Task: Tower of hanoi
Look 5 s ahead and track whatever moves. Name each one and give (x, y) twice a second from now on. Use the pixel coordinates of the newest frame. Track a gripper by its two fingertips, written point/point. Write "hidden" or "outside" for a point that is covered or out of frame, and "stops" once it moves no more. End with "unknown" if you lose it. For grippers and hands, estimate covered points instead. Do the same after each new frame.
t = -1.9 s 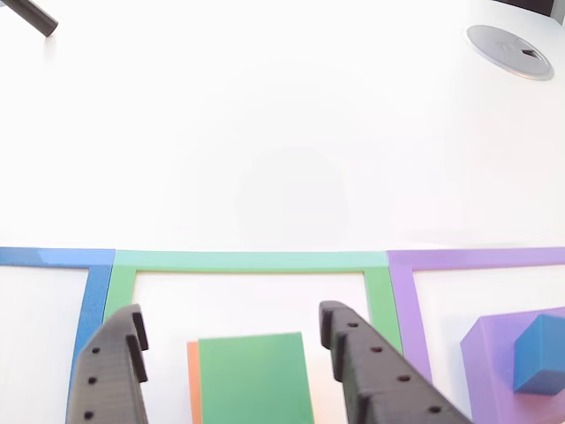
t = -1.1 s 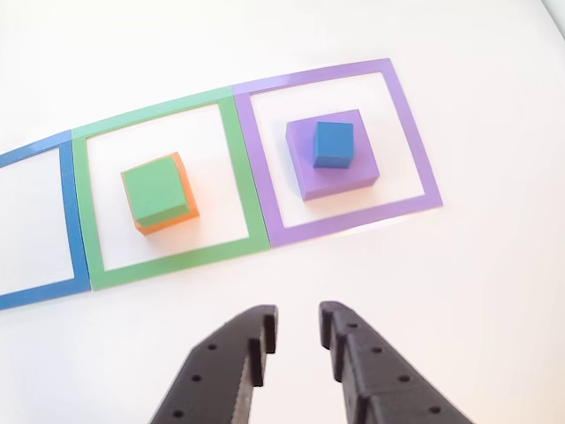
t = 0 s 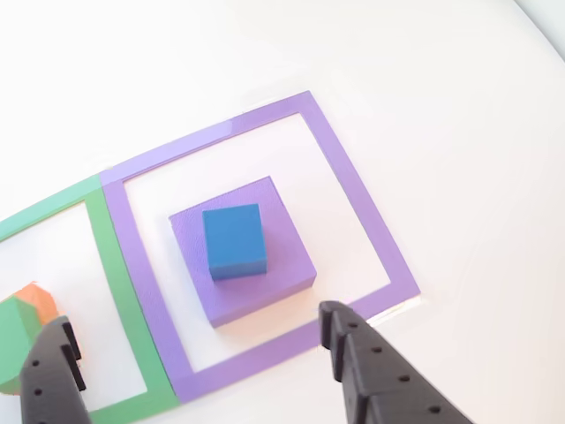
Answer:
small blue cube: (235, 242) (221, 368) (234, 332) (253, 307) (269, 340) (269, 342) (273, 340) (276, 338) stops
large purple block: (243, 253) (232, 367) (242, 348) (256, 332) (270, 366) (270, 369) (281, 356) (293, 343) (332, 324) (413, 296) (483, 282)
black two-finger gripper: (64, 317)/(325, 302) (64, 317)/(325, 302) (64, 317)/(325, 302) (75, 314)/(325, 302) (135, 306)/(325, 302) (187, 302)/(325, 302) (202, 302)/(325, 302) (218, 303)/(325, 302) (227, 303)/(325, 302) stops

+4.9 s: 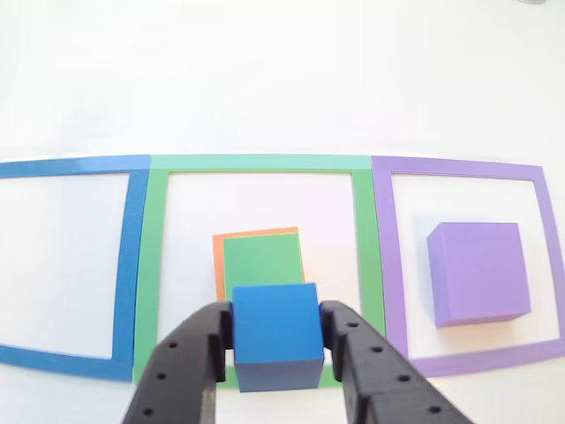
small blue cube: (278, 337) (278, 337) (278, 337) (276, 346) (256, 334) (210, 288) hidden hidden hidden hidden hidden
large purple block: (478, 274) (501, 313) (523, 353) (522, 361) (485, 338) (405, 279) (315, 250) (224, 229) (147, 235) (161, 299) (178, 359)
black two-finger gripper: (227, 303)/(325, 302) (227, 303)/(325, 302) (227, 303)/(325, 302) (189, 303)/(325, 302) (187, 303)/(325, 302) (253, 305)/(325, 302) (184, 324)/(325, 302) (82, 348)/(325, 302) (0, 367)/(325, 302) stops

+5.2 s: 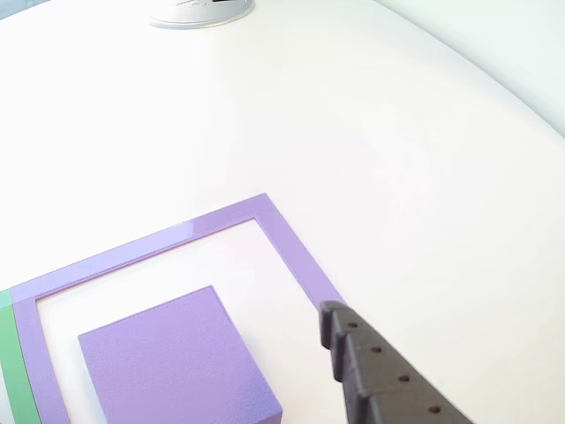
large purple block: (180, 387) (174, 360) (194, 350) (206, 335) (208, 323) (211, 318) (216, 312) (223, 305) stops
black two-finger gripper: (0, 367)/(325, 302) (0, 367)/(325, 302) (0, 367)/(325, 302) (0, 352)/(325, 302) (21, 332)/(325, 302) (74, 315)/(325, 302) (106, 308)/(325, 302) (115, 307)/(326, 302) stops

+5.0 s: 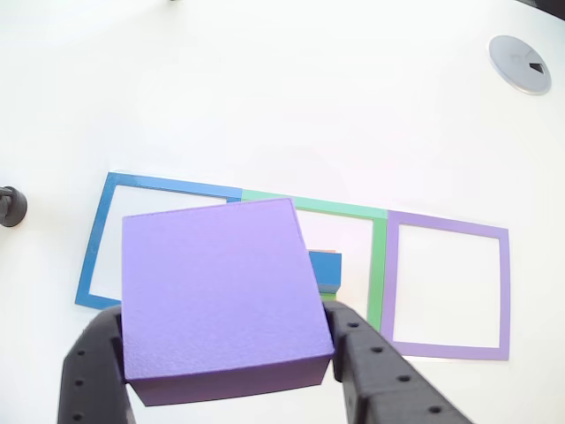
small blue cube: (322, 272) (407, 311) (506, 400) (563, 421) hidden hidden hidden hidden (357, 156) (256, 144) (204, 241)
large purple block: (225, 302) (225, 302) (225, 302) (225, 302) (225, 302) (224, 307) (228, 340) (244, 344) (155, 133) (77, 162) (11, 264)
black two-finger gripper: (119, 307)/(328, 302) (119, 307)/(328, 302) (119, 307)/(328, 302) (119, 307)/(328, 302) (119, 307)/(328, 302) (111, 308)/(327, 302) (103, 311)/(325, 302) (222, 303)/(325, 302) (273, 306)/(325, 302) (227, 306)/(325, 302) (127, 307)/(325, 302)

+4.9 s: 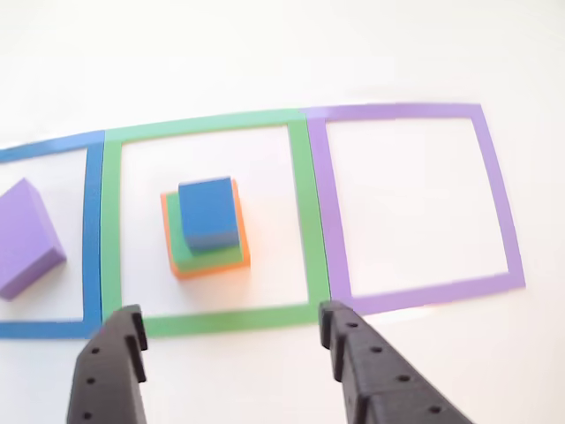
small blue cube: (209, 214) (185, 350) (213, 395) (207, 350) (226, 340) (240, 340) (265, 332) (278, 326) stops
large purple block: (13, 239) (0, 364) (3, 400) (2, 385) (3, 367) (4, 358) (5, 346) (40, 306) (96, 248) (152, 191) (197, 221)
black two-finger gripper: (135, 306)/(325, 302) (96, 310)/(325, 302) (96, 310)/(325, 302) (96, 310)/(325, 302) (98, 310)/(325, 302) (149, 305)/(325, 302) (203, 302)/(326, 302) (226, 302)/(327, 302) stops

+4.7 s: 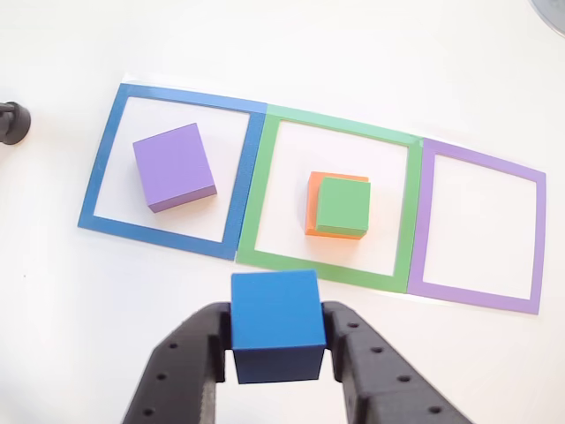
small blue cube: (278, 326) (278, 326) (278, 326) (277, 328) (275, 333) (272, 337) (229, 278) (159, 177) (117, 117) hidden hidden
large purple block: (175, 168) (212, 256) (250, 344) (272, 393) (271, 383) (271, 373) (233, 303) (168, 194) (110, 157) (62, 228) (14, 299)
black two-finger gripper: (226, 303)/(327, 302) (226, 303)/(327, 302) (226, 303)/(327, 302) (219, 303)/(326, 302) (200, 303)/(326, 302) (182, 302)/(325, 301) (202, 303)/(325, 301) (246, 305)/(325, 302) (238, 308)/(325, 302) (151, 314)/(325, 302) (64, 319)/(325, 302)

